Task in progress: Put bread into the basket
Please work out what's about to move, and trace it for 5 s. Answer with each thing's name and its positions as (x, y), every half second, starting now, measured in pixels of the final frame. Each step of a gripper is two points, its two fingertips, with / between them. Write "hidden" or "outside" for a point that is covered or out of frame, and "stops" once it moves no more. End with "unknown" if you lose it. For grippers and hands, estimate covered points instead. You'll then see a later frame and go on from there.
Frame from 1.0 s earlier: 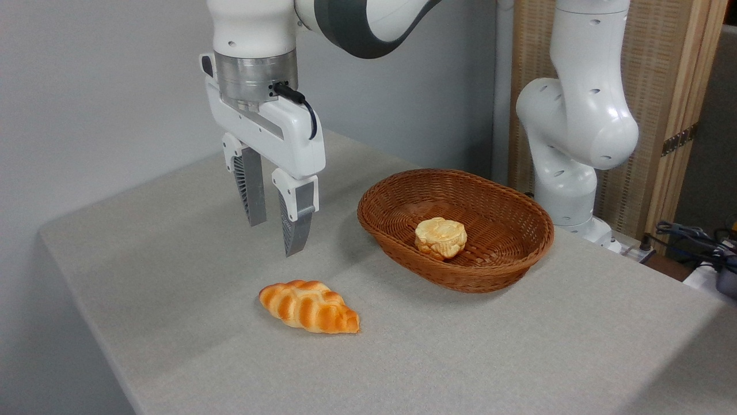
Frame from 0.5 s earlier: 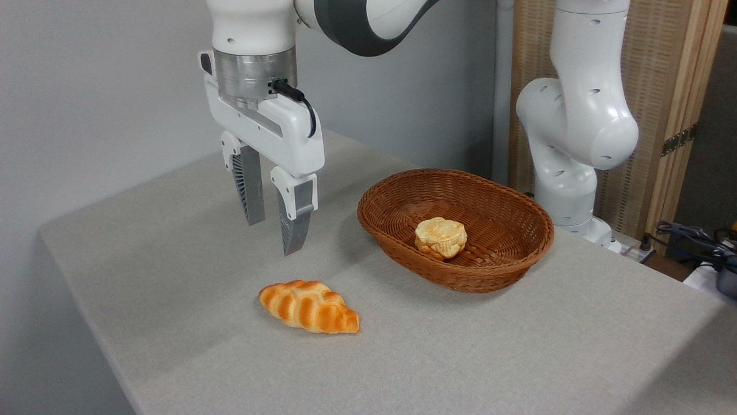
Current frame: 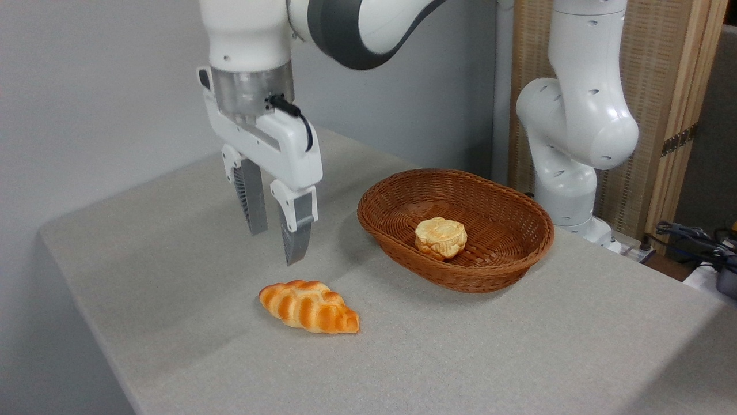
golden croissant-shaped bread: (310, 308) (310, 308) (310, 308) (310, 309) (311, 309) (311, 308) (311, 302) (312, 288) (313, 274) (336, 237) (377, 204)
robot gripper: (259, 233)/(295, 263) (278, 267)/(306, 296) (303, 292)/(309, 322) (303, 290)/(305, 327) (303, 288)/(304, 328) (305, 294)/(306, 322) (307, 296)/(306, 309) (307, 282)/(307, 294) (308, 267)/(307, 279) (333, 232)/(331, 243) (372, 192)/(370, 204)

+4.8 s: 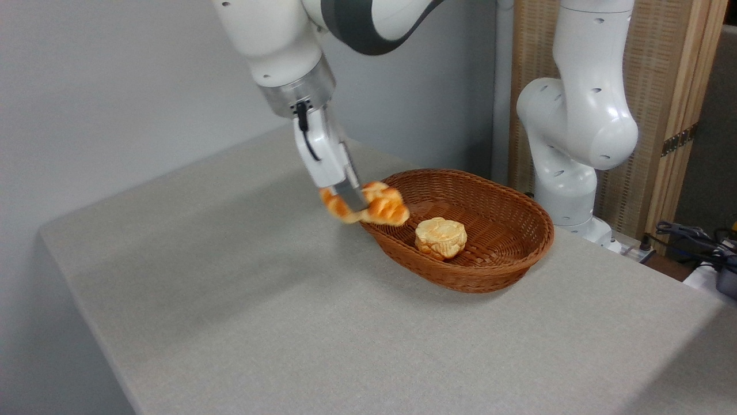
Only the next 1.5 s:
golden croissant-shaped bread: (365, 204) (396, 203) (408, 220) (410, 225)
robot gripper: (362, 201)/(359, 210) (387, 178)/(386, 195) (383, 181)/(381, 202) (320, 198)/(338, 229)

